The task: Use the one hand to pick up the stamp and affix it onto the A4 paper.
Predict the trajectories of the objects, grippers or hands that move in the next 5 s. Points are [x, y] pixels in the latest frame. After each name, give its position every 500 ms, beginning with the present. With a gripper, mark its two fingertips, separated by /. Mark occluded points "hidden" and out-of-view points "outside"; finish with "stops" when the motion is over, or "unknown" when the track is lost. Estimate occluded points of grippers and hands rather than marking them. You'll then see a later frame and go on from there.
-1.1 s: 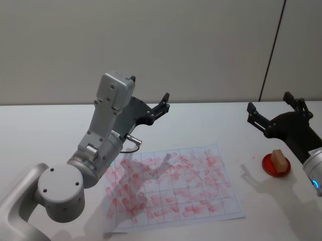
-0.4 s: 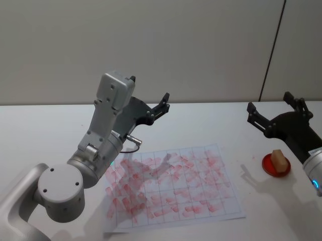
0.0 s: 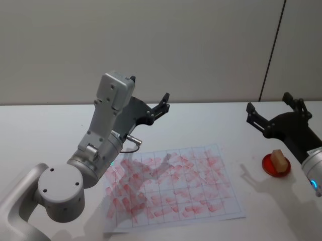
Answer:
wooden stamp: [279, 161] [279, 161] [279, 161] [279, 161] [279, 161] [280, 161] [281, 162] [282, 165] [281, 164] [269, 157] [249, 146]
right gripper: [249, 104]/[286, 93] [249, 114]/[285, 106] [259, 131]/[295, 127] [262, 140]/[295, 137] [265, 150]/[295, 147] [270, 155]/[289, 153] [275, 158]/[286, 156] [276, 160]/[287, 158] [275, 160]/[286, 158] [263, 153]/[273, 151] [243, 142]/[254, 140]

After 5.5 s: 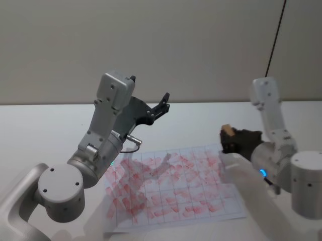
wooden stamp: [229, 136] [213, 145] [204, 150] [200, 150] [196, 151] [212, 148] [232, 145] [253, 141] [266, 150] [271, 155] [273, 157]
gridded paper with red marks: [169, 186] [169, 186] [167, 186] [165, 185] [163, 185] stops
right gripper: [223, 132]/[234, 129] [207, 142]/[217, 139] [198, 146]/[208, 143] [194, 147]/[205, 144] [191, 147]/[201, 144] [206, 145]/[217, 142] [226, 141]/[237, 139] [246, 137]/[258, 135] [260, 146]/[271, 144] [265, 151]/[277, 150] [260, 148]/[283, 145]

